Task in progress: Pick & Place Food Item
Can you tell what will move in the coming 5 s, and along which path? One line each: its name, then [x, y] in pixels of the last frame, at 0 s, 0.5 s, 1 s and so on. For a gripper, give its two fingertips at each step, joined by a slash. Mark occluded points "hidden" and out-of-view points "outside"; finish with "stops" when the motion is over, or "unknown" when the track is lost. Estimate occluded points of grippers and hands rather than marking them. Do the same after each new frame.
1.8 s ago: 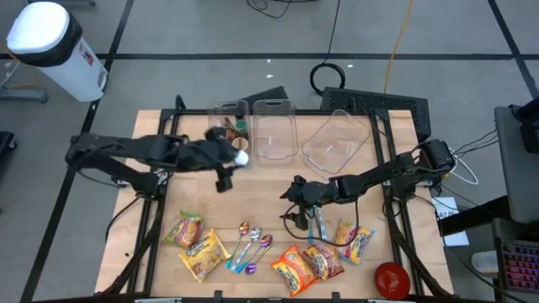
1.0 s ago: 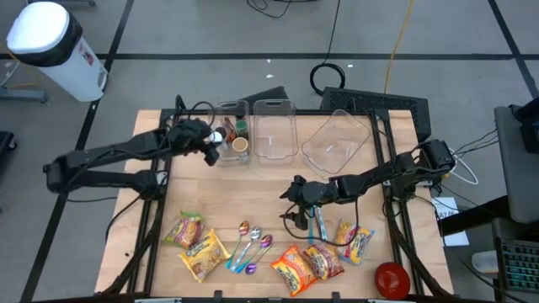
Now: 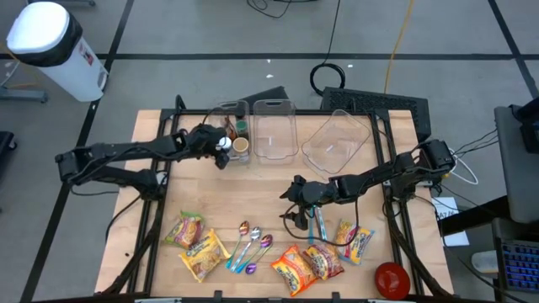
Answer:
blue and yellow snack bag: [353, 242] [353, 242] [353, 242] [353, 242] [353, 242] [352, 241] [352, 239] [328, 219] [306, 197] [288, 163] [275, 130]
robot's left gripper: [221, 142]/[230, 151] [217, 135]/[225, 143] [215, 139]/[219, 150] [211, 140]/[215, 154] stops
robot's right gripper: [279, 216]/[280, 198] [283, 221]/[282, 204] [319, 247]/[306, 228] [327, 251]/[318, 230] [348, 234]/[352, 217] [349, 233]/[352, 221] [350, 228]/[350, 226] [338, 219]/[338, 219] [317, 191]/[317, 191] [293, 156]/[293, 156] [282, 118]/[282, 118]

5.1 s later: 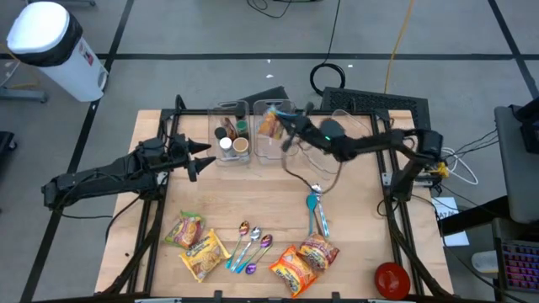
robot's left gripper: [212, 147]/[217, 158] [213, 147]/[217, 158] [213, 147]/[217, 158] [212, 147]/[217, 158] [213, 147]/[217, 158] [212, 146]/[217, 158] [213, 147]/[217, 158] [213, 143]/[217, 154] [217, 158]/[217, 166] [216, 186]/[217, 196] [196, 214]/[206, 222]
robot's right gripper: [276, 113]/[276, 113] [275, 99]/[275, 99] [278, 102]/[278, 102] [275, 107]/[275, 107] [272, 107]/[274, 99] [279, 123]/[284, 112] [302, 191]/[300, 179] [327, 196]/[323, 185] stops

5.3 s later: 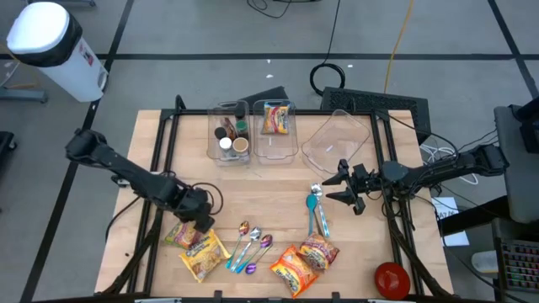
green and pink snack bag: [184, 231] [186, 231] [198, 222] [236, 195] [260, 182] [264, 181] [265, 180] [269, 164] [274, 144] [282, 121] [281, 122]
robot's left gripper: [192, 220]/[204, 228] [193, 220]/[203, 228] [211, 212]/[212, 213] [248, 190]/[249, 191] [253, 178]/[253, 178] [262, 178]/[266, 186] [262, 179]/[266, 188] [268, 184]/[269, 184] [272, 150]/[272, 150] [280, 119]/[281, 119] [282, 118]/[283, 119]

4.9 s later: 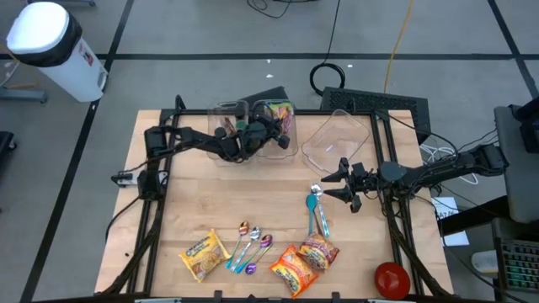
green and pink snack bag: [281, 121] [280, 123] [280, 130] stops
yellow snack bag: [205, 255] [205, 255] [205, 255] [205, 255] [205, 255] [205, 255] [205, 255] [205, 255] [205, 255] [206, 253] [213, 243]
robot's left gripper: [282, 118]/[283, 118] [283, 122]/[284, 122] [284, 124]/[291, 130] [278, 117]/[285, 127] [239, 160]/[243, 172] [216, 213]/[218, 226] [214, 227]/[218, 241] [212, 230]/[215, 240] [210, 232]/[214, 241] [212, 233]/[214, 236] [218, 230]/[218, 230]

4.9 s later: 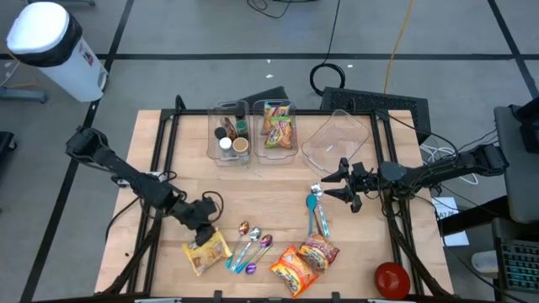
yellow snack bag: [206, 252] [238, 210] [254, 173] [271, 141] [283, 128] [284, 134] [279, 135] stops
robot's left gripper: [216, 232]/[216, 232] [231, 202]/[231, 202] [247, 163]/[247, 163] [264, 126]/[264, 126] [277, 117]/[277, 117] [279, 122]/[279, 122] [273, 111]/[273, 111] [273, 116]/[277, 117] [290, 125]/[296, 131] [278, 125]/[285, 133] [278, 129]/[285, 137]

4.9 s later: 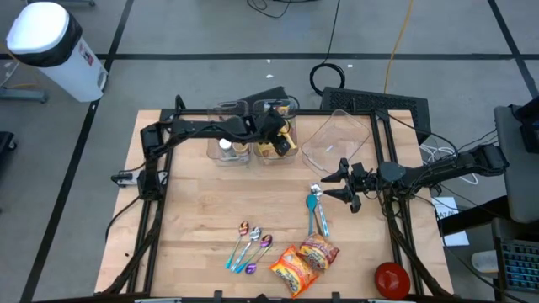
yellow snack bag: [276, 137] [276, 137] [276, 137] [276, 136] [276, 136] [275, 136] [275, 135] [275, 133] [278, 129] [285, 123] [287, 117]
robot's left gripper: [278, 130]/[285, 138] [279, 130]/[282, 133] [276, 121]/[281, 127] [272, 126]/[282, 135] [280, 129]/[281, 129] [274, 127]/[281, 133] [276, 132]/[281, 138] [281, 132]/[281, 132] [284, 127]/[284, 127] [292, 118]/[292, 118] [276, 110]/[276, 110]

